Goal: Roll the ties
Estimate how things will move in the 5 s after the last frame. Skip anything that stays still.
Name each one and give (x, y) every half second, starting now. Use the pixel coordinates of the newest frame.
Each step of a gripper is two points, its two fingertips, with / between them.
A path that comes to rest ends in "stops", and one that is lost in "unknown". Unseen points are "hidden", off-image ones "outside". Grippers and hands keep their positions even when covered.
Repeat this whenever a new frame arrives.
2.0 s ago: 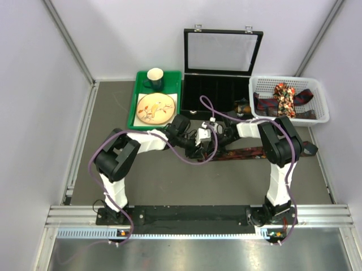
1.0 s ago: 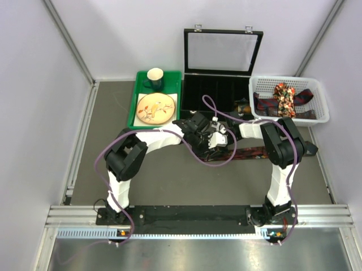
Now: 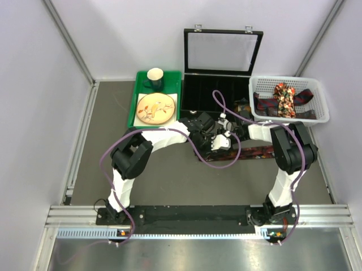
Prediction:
robot's left gripper: (205, 155)/(205, 158) (205, 156)/(205, 159) (195, 149)/(197, 163) (207, 148)/(208, 163) (207, 156)/(207, 160) (193, 151)/(195, 162) (201, 153)/(202, 165) (208, 155)/(208, 162) (207, 155)/(207, 160) stops

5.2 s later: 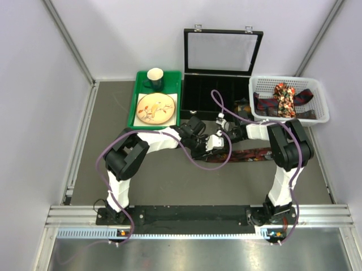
robot's left gripper: (205, 154)/(206, 160) (203, 149)/(204, 160) (213, 152)/(213, 161) (212, 154)/(213, 159) (211, 154)/(211, 160) (210, 154)/(210, 161) (205, 149)/(205, 161) (219, 153)/(219, 160) (210, 154)/(211, 159) (209, 154)/(209, 159) (206, 147)/(206, 163)
robot's right gripper: (207, 154)/(207, 154) (211, 156)/(211, 156) (213, 157)/(213, 157) (214, 155)/(216, 156) (211, 153)/(215, 155) (211, 155)/(211, 155) (219, 157)/(219, 157) (220, 158)/(220, 158) (217, 152)/(220, 153) (211, 153)/(215, 155) (215, 156)/(215, 156)

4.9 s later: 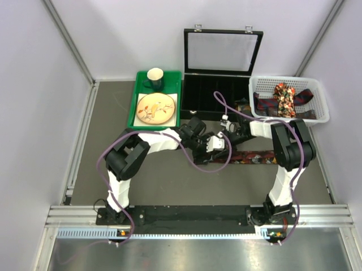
robot's left gripper: (208, 149)/(207, 163) (195, 132)/(198, 148) (204, 142)/(205, 158) (221, 143)/(221, 156) (219, 150)/(219, 160) (215, 155)/(214, 161) (214, 155)/(213, 161) (214, 154)/(213, 162) (211, 148)/(211, 160) (222, 154)/(222, 160) (217, 154)/(217, 160)
robot's right gripper: (214, 156)/(214, 156) (219, 158)/(219, 158) (219, 158)/(219, 158) (219, 158)/(219, 158) (219, 158)/(219, 158) (219, 157)/(221, 158) (218, 154)/(222, 157) (217, 156)/(217, 156) (222, 159)/(222, 159) (222, 158)/(222, 158) (224, 154)/(227, 156)

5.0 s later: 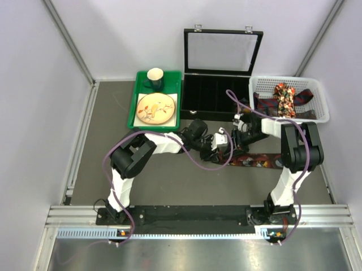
dark red patterned tie: (251, 160) (250, 160) (250, 160) (249, 160) (249, 160) (245, 156) stops
robot's left gripper: (217, 154)/(217, 160) (216, 154)/(217, 160) (211, 149)/(212, 161) (218, 149)/(218, 161) (222, 153)/(222, 159) (212, 150)/(212, 157) (211, 150)/(213, 157) (211, 149)/(213, 155) (211, 149)/(213, 156) (212, 149)/(213, 156) (203, 141)/(205, 156)
robot's right gripper: (224, 155)/(227, 156) (218, 154)/(221, 156) (222, 157)/(222, 157) (224, 158)/(224, 158) (225, 157)/(226, 157) (218, 149)/(223, 153) (217, 152)/(218, 153) (219, 152)/(221, 154) (219, 148)/(224, 152) (217, 154)/(217, 154) (220, 156)/(220, 156)

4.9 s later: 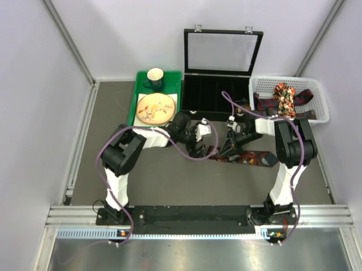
robot's left gripper: (204, 141)/(206, 156) (216, 147)/(216, 162) (215, 145)/(214, 161) (216, 143)/(211, 160) (223, 148)/(217, 162) (220, 153)/(217, 159) (214, 154)/(214, 160) (214, 154)/(215, 160) (201, 143)/(203, 158) (209, 138)/(208, 155) (222, 145)/(222, 161)
robot's right gripper: (219, 156)/(219, 156) (222, 159)/(222, 159) (223, 159)/(223, 159) (223, 159)/(223, 159) (223, 159)/(223, 159) (223, 159)/(223, 159) (220, 148)/(224, 151) (217, 153)/(218, 154) (220, 155)/(220, 155) (224, 156)/(224, 156) (225, 156)/(225, 156)

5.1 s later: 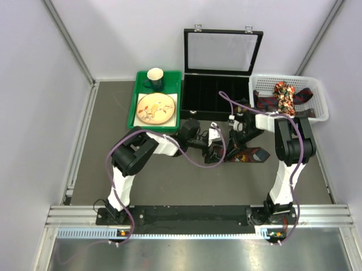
dark red patterned tie: (241, 155) (240, 154) (235, 155) stops
robot's left gripper: (223, 144)/(224, 161) (222, 152)/(222, 159) (212, 153)/(212, 160) (212, 152)/(212, 159) (209, 150)/(210, 164) (217, 147)/(218, 160) (218, 151)/(219, 157) (217, 152)/(218, 159) (216, 149)/(217, 162) (217, 145)/(218, 160) (225, 151)/(225, 159)
robot's right gripper: (225, 156)/(225, 156) (225, 156)/(225, 156) (220, 148)/(225, 151) (213, 152)/(215, 153) (215, 154)/(215, 154) (221, 157)/(221, 157) (223, 155)/(224, 156) (222, 149)/(226, 151) (222, 153)/(222, 153) (224, 153)/(224, 153) (226, 153)/(226, 153)

